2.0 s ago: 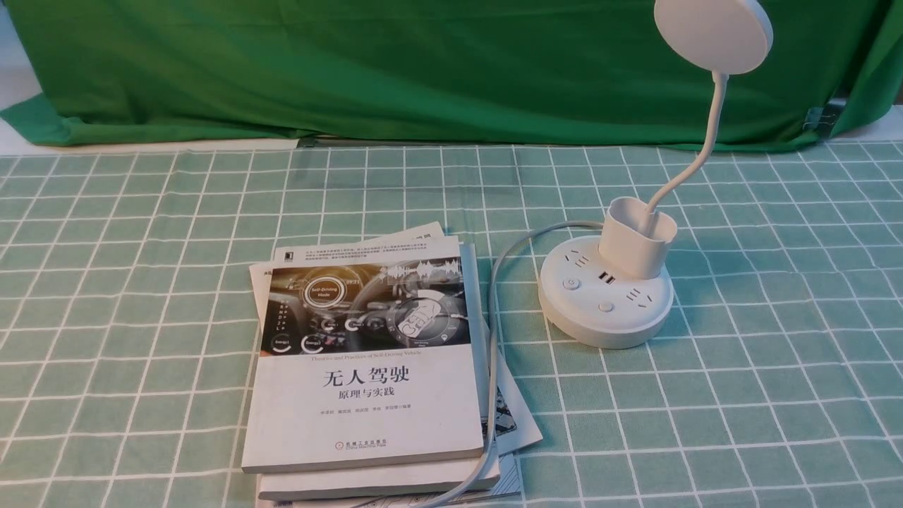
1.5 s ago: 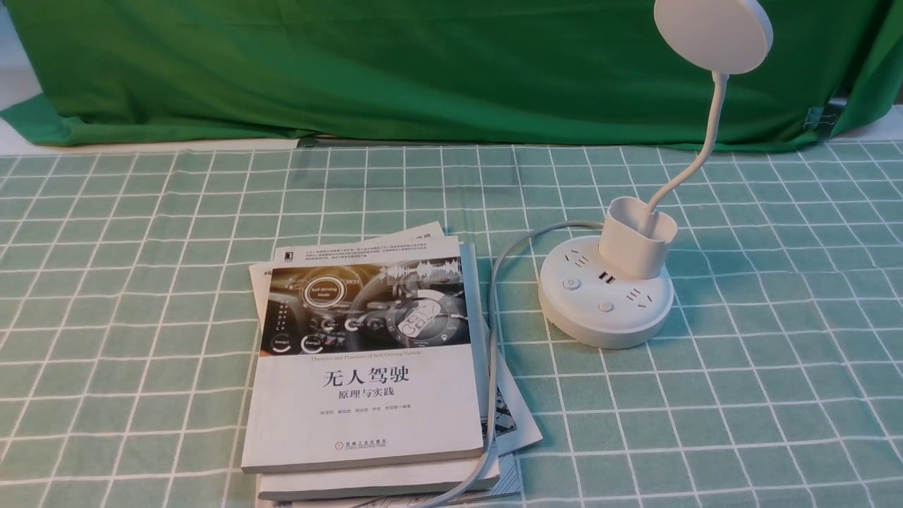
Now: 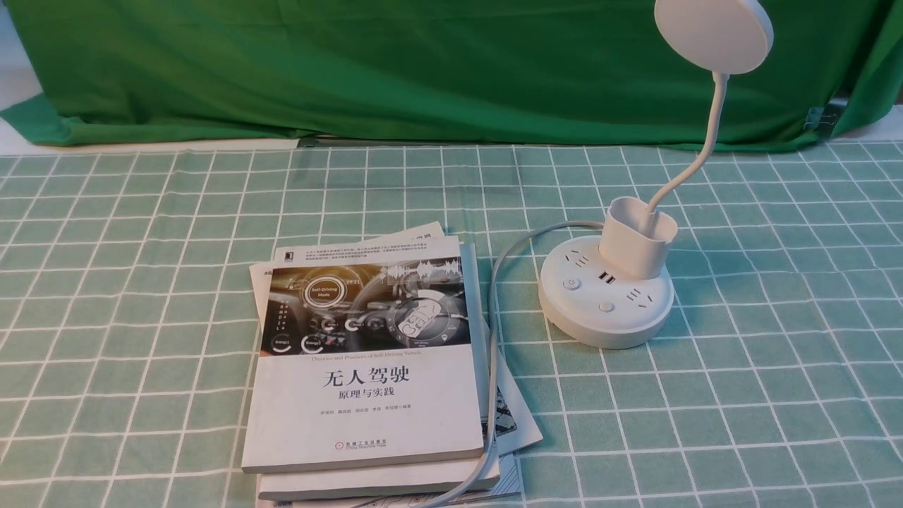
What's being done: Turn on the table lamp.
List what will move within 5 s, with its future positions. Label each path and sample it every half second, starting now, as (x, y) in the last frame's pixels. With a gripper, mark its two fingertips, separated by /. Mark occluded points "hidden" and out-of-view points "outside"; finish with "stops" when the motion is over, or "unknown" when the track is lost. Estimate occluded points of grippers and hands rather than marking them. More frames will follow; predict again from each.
robot's right gripper: outside outside outside (704, 268)/(707, 267) (666, 282)/(669, 281) (643, 285)/(645, 285) (610, 280)/(612, 280) (607, 291)/(610, 291) (611, 294)/(613, 294) (611, 298)/(614, 298) (613, 303)/(616, 303)

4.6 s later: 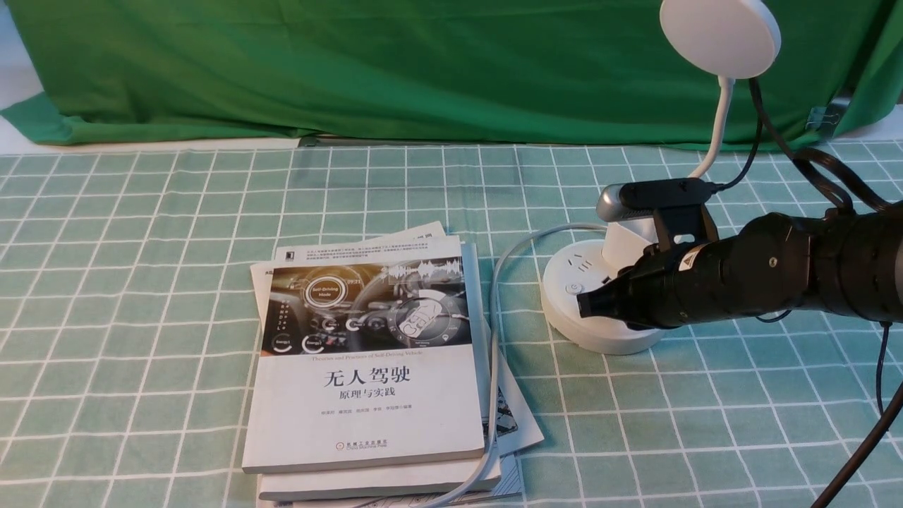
robot's right gripper: (612, 302)/(615, 301) (613, 305)/(615, 304) (608, 307)/(611, 306) (642, 251)/(647, 250) (773, 307)/(780, 305) outside outside outside outside stops

